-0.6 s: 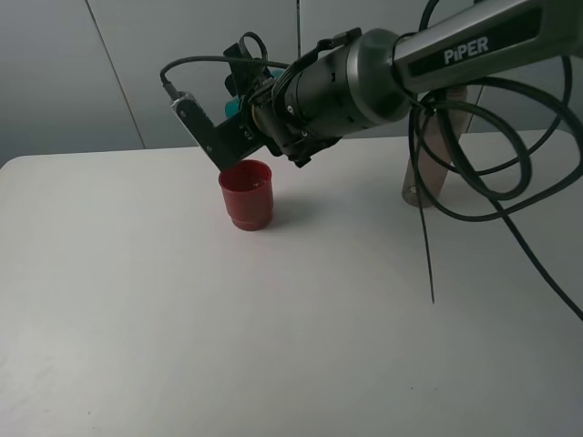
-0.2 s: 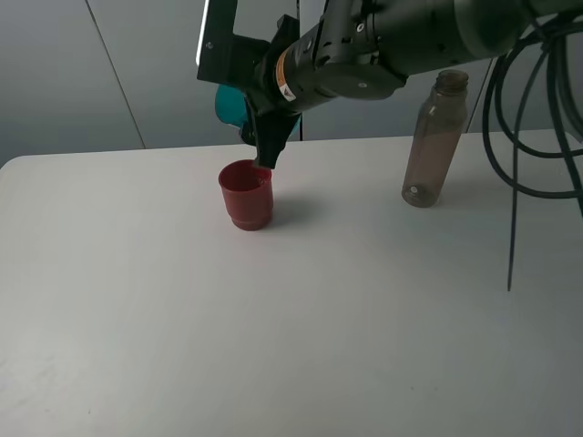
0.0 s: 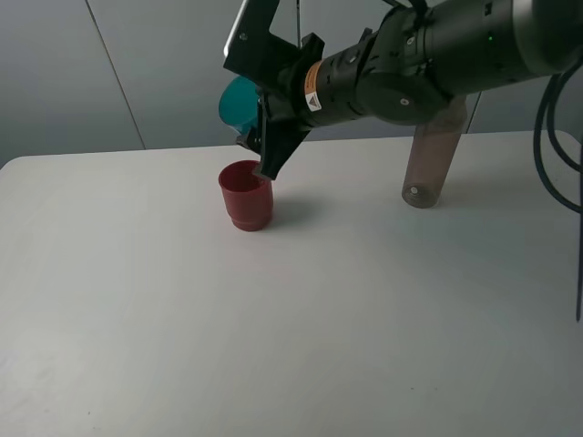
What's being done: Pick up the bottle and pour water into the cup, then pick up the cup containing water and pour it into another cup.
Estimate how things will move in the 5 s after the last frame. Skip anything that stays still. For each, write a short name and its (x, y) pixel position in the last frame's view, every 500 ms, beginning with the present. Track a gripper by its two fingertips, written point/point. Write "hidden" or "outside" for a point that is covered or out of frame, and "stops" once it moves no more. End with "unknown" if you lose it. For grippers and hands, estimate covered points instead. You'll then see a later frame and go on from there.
teal translucent cup: (256, 109) (293, 156) (331, 202) (341, 218) (346, 220) stops
black robot gripper: (240, 141)/(257, 91) (274, 176)/(302, 141) (307, 211)/(348, 192) (314, 224)/(360, 209) (310, 204)/(355, 192) (358, 205)/(390, 191) (457, 233)/(462, 215) (580, 259)/(577, 233) outside outside outside

